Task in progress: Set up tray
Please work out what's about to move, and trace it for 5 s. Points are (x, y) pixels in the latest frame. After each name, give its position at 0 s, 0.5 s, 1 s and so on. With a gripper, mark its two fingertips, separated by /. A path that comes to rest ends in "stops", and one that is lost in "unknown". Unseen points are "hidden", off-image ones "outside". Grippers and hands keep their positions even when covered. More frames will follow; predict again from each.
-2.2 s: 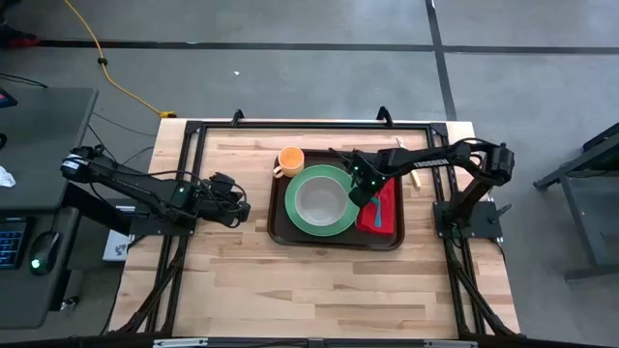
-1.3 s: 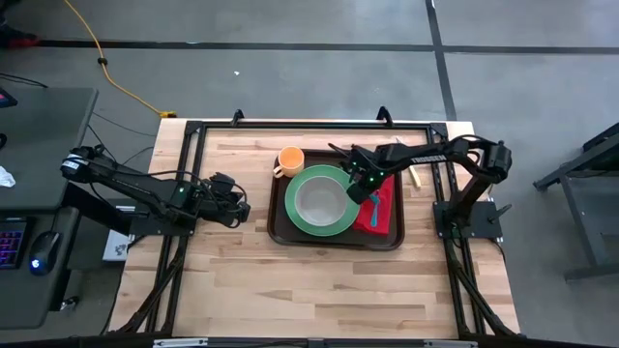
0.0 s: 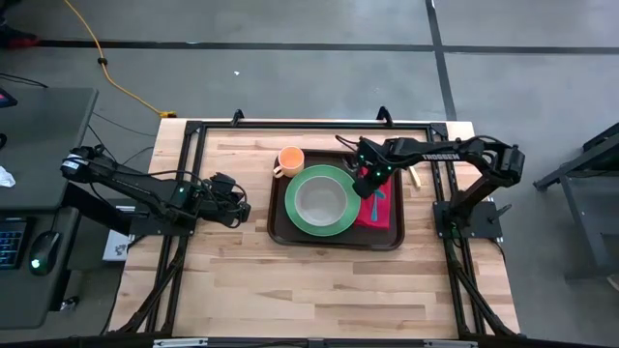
robot's left gripper: (242, 194)/(243, 195) (242, 194)/(243, 195) (243, 195)/(244, 195) (234, 193)/(235, 194) stops
robot's right gripper: (367, 186)/(367, 186) (370, 188)/(370, 188) (373, 189)/(374, 189) (365, 196)/(366, 196) (365, 196)/(365, 196) (365, 199)/(366, 199) (365, 200)/(367, 200) (362, 202)/(365, 203) (360, 202)/(365, 203) (361, 202)/(366, 203) (391, 183)/(395, 184)

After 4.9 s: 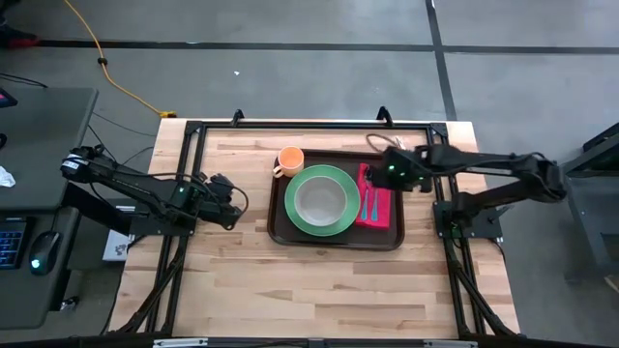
robot's right gripper: (384, 189)/(388, 189) (406, 168)/(410, 166) (418, 161)/(422, 158) (414, 174)/(418, 172) (410, 178)/(414, 176) (409, 178)/(413, 176) (407, 168)/(411, 165) stops

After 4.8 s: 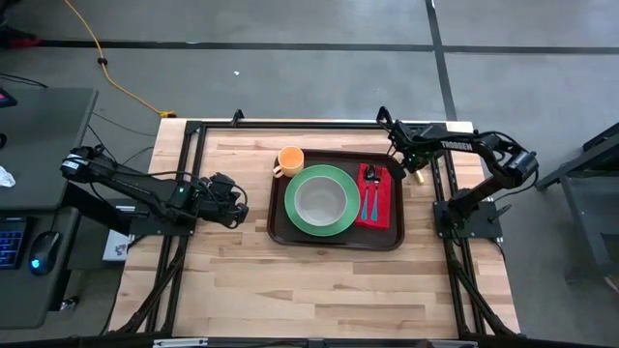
cream-handled knife: (411, 159) (409, 160) (408, 160) (408, 160) (413, 162) (413, 165) (415, 165) (418, 164) (424, 165) stops
robot's right gripper: (411, 169)/(411, 169) (405, 171)/(412, 168) (405, 171)/(409, 169) (407, 171)/(408, 170) (410, 171)/(410, 171) (417, 172)/(417, 172) (415, 169)/(415, 169) (414, 170)/(419, 168) (416, 179)/(426, 176) (417, 177)/(426, 173) (422, 179)/(431, 176)

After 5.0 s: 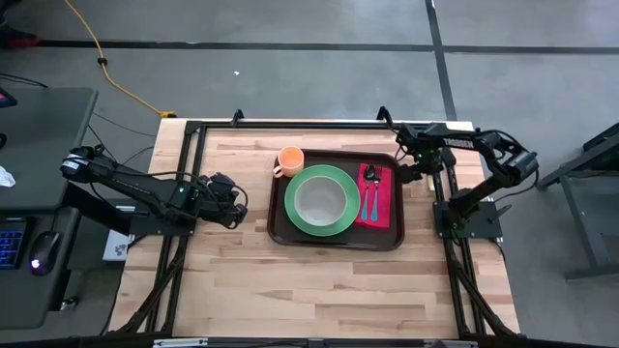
cream-handled knife: (425, 165) (426, 166) (423, 166) (420, 169) (417, 170) (407, 176) (386, 195) (381, 200) stops
robot's right gripper: (422, 179)/(431, 176) (420, 184)/(428, 182) (419, 183)/(423, 183) (420, 185)/(421, 185) (416, 182)/(417, 183) (401, 189)/(402, 189) (383, 207)/(384, 207) (376, 213)/(376, 213) (378, 210)/(379, 210) (374, 209)/(375, 210) (377, 211)/(380, 213)

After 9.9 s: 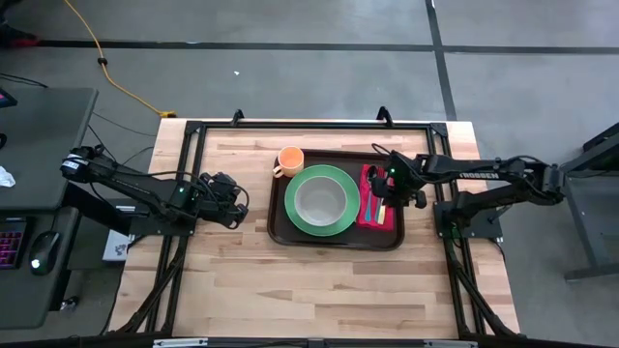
robot's left gripper: (239, 191)/(240, 191) (239, 191)/(240, 191) (240, 190)/(241, 191) (241, 190)/(242, 190) (241, 190)/(242, 191) (241, 190)/(242, 191) (242, 190)/(242, 191) (242, 192)/(243, 193) (246, 194)/(247, 195) (253, 189)/(254, 190) (241, 176)/(241, 177)
robot's right gripper: (381, 206)/(385, 207) (382, 204)/(386, 205) (375, 203)/(379, 204) (372, 207)/(376, 208) (371, 213)/(375, 214) (372, 215)/(377, 215) (370, 215)/(374, 215) (370, 197)/(373, 198) (380, 173)/(382, 173) (389, 166)/(389, 166) (411, 166)/(411, 165)

